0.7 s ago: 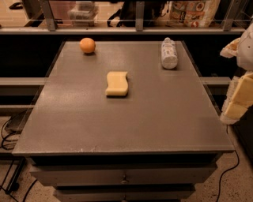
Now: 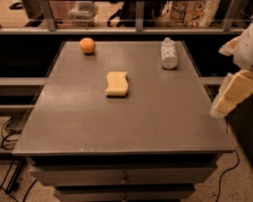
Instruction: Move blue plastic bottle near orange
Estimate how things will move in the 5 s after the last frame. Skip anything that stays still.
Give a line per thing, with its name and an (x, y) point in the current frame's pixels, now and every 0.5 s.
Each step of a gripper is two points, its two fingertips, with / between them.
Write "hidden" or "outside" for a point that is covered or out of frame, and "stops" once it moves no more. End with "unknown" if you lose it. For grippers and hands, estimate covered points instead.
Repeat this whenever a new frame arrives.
robot gripper with yellow fingers: (215, 114)/(221, 50) (199, 101)/(217, 48) (183, 88)/(213, 46) (179, 83)/(208, 44) (179, 83)/(208, 44) (168, 76)/(197, 44) (160, 69)/(189, 42) (156, 65)/(183, 41) (154, 63)/(181, 42) (154, 62)/(177, 42) (157, 60)/(174, 44)

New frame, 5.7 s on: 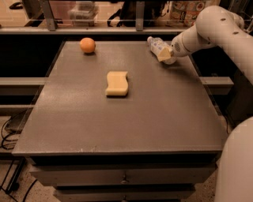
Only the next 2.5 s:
clear plastic bottle with blue label: (162, 50) (154, 44) (146, 38) (139, 35) (127, 39) (120, 45)
robot gripper with yellow fingers: (160, 59)/(169, 46) (155, 54)/(163, 41) (149, 48)/(158, 35) (144, 46)/(153, 32) (133, 50)/(142, 37) (126, 54)/(134, 42)

